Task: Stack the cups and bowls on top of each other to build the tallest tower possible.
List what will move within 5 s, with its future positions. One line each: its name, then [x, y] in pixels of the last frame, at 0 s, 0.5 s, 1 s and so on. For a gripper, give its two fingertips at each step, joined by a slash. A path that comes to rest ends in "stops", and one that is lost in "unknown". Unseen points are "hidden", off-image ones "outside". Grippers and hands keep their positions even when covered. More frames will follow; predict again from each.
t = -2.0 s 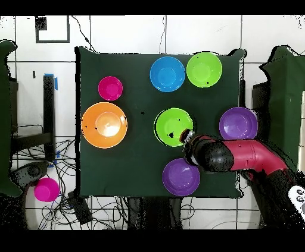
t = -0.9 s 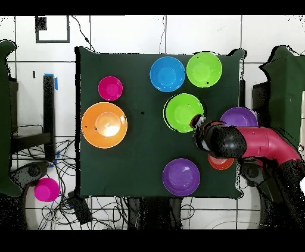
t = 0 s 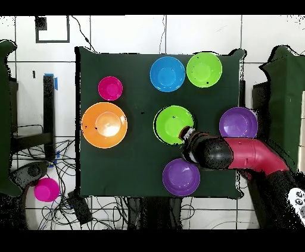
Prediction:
green bowl: [173, 125] [167, 132] [176, 126] [178, 124] [175, 124] [175, 124] [178, 124] [180, 123] [179, 122] [177, 122] [176, 122]
gripper: [190, 133]/[190, 133] [183, 141]/[183, 141] [193, 135]/[193, 135] [195, 134]/[195, 134] [191, 132]/[191, 132] [191, 132]/[191, 132] [194, 134]/[194, 134] [196, 132]/[196, 132] [195, 131]/[195, 131] [193, 130]/[193, 130] [192, 130]/[192, 130]

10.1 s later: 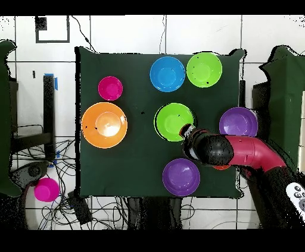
gripper: [190, 131]/[190, 131] [190, 131]/[190, 131] [189, 131]/[191, 132] [186, 128]/[194, 134] [187, 128]/[194, 134] [188, 128]/[195, 134] [199, 126]/[206, 133] [206, 122]/[213, 130] [214, 118]/[221, 127] [213, 104]/[222, 112] [210, 74]/[219, 82]

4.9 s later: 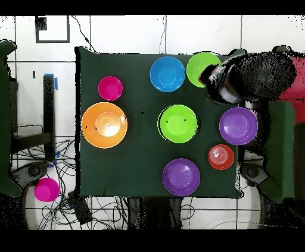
gripper: [210, 83]/[219, 91] [218, 60]/[227, 67] [234, 53]/[243, 59] [235, 52]/[244, 59] [231, 47]/[240, 53] [237, 52]/[247, 59] [247, 52]/[257, 59] [250, 55]/[259, 62] [246, 69]/[254, 76] [236, 77]/[244, 84] [233, 85]/[241, 91]

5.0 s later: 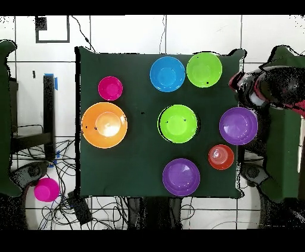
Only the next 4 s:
gripper: [233, 86]/[241, 92] [247, 115]/[255, 122] [264, 145]/[270, 153] [251, 146]/[258, 154] [243, 142]/[250, 149] [237, 140]/[244, 147] [235, 140]/[242, 147] [234, 139]/[241, 145] [233, 137]/[240, 144]

